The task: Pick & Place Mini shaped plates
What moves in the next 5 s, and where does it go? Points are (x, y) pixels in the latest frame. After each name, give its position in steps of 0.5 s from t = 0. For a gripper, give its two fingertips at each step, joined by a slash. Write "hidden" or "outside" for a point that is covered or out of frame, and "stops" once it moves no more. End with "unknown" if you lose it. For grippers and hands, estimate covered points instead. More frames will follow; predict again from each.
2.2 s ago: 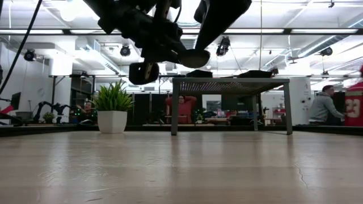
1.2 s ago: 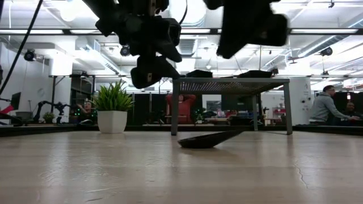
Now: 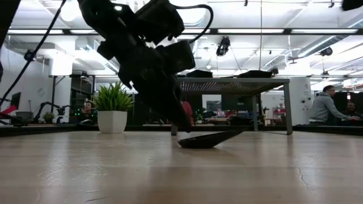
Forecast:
black leaf-shaped mini plate: (208, 140) (208, 140) (209, 139) (212, 118) (214, 76) (206, 41) (195, 28) (192, 24) (191, 22) (191, 22) (197, 18)
robot's left gripper: (191, 129)/(189, 127) (202, 138)/(201, 137) (205, 133)/(205, 133) (208, 119)/(208, 119) (212, 68)/(212, 68) (196, 41)/(196, 41) (187, 23)/(187, 23) (186, 17)/(186, 17) (186, 15)/(186, 15) (186, 15)/(186, 15) (189, 8)/(189, 8)
robot's right gripper: outside/(355, 2) outside/(349, 10) outside/(348, 9) outside/(340, 11) (263, 38)/(278, 50) (219, 24)/(232, 40) (207, 18)/(215, 29) (199, 18)/(206, 28) (199, 20)/(205, 28) (200, 23)/(203, 26) (206, 23)/(206, 23)

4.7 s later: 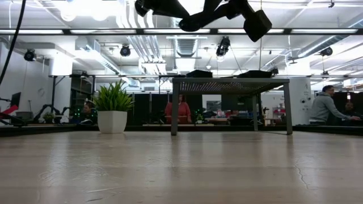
black leaf-shaped mini plate: (191, 23) (201, 14) (208, 16) (218, 38) (224, 55) (223, 67) (224, 71) (224, 73) (225, 75) stops
robot's left gripper: (187, 14)/(187, 14) (188, 3)/(189, 2) (178, 3)/outside outside (174, 5)/outside (173, 6)/outside (171, 5)/outside (167, 3)/outside (166, 2)/outside (138, 33)/(136, 25) (102, 43)/(103, 33)
robot's right gripper: (201, 25)/(202, 25) (210, 21)/(210, 21) (215, 22)/(215, 22) (232, 38)/(232, 38) (231, 54)/(231, 54) (232, 66)/(232, 66) (231, 71)/(231, 71) (231, 71)/(231, 71) (230, 71)/(233, 72) (228, 56)/(234, 59) (222, 38)/(227, 41)

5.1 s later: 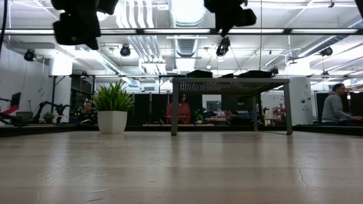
black leaf-shaped mini plate: hidden hidden hidden hidden hidden hidden hidden hidden hidden (24, 87) (140, 30)
robot's left gripper: (98, 45)/(100, 35) (29, 43)/(38, 29) outside outside outside outside outside outside outside outside (129, 34)/(129, 34)
robot's right gripper: (219, 33)/(224, 37) outside/(213, 3) outside outside outside outside outside outside outside outside outside

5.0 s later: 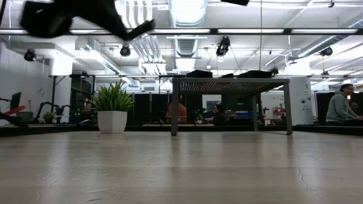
black leaf-shaped mini plate: (140, 30) (169, 3) hidden hidden hidden hidden hidden (215, 28) (222, 58) (222, 68) (222, 70)
robot's left gripper: (129, 34)/(129, 34) (159, 7)/(159, 7) outside outside outside outside outside outside outside outside outside
robot's right gripper: outside outside outside outside outside outside outside (228, 33)/(228, 33) (233, 62)/(233, 62) (230, 70)/(230, 70) (232, 72)/(232, 72)

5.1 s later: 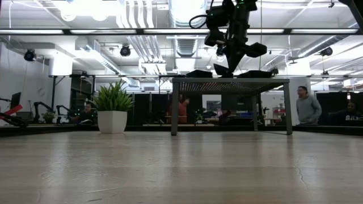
robot's left gripper: outside outside outside outside (116, 8)/(116, 8) (102, 26)/(102, 26) (92, 5)/(92, 5) (86, 23)/(86, 23) (77, 25)/(77, 25) (73, 28)/(73, 28) (73, 36)/(73, 36)
robot's right gripper: (232, 72)/(232, 72) (231, 72)/(234, 72) (221, 57)/(225, 59) (186, 33)/(186, 33) (165, 12)/(165, 13) (177, 46)/(177, 46) (173, 39)/(173, 39) (182, 36)/(182, 36) (216, 31)/(216, 31) (262, 32)/(262, 32) (282, 36)/(282, 36)

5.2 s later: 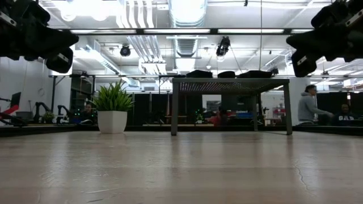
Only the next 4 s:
robot's right gripper: (286, 38)/(286, 39) (292, 53)/(292, 53) (292, 58)/(292, 58) stops

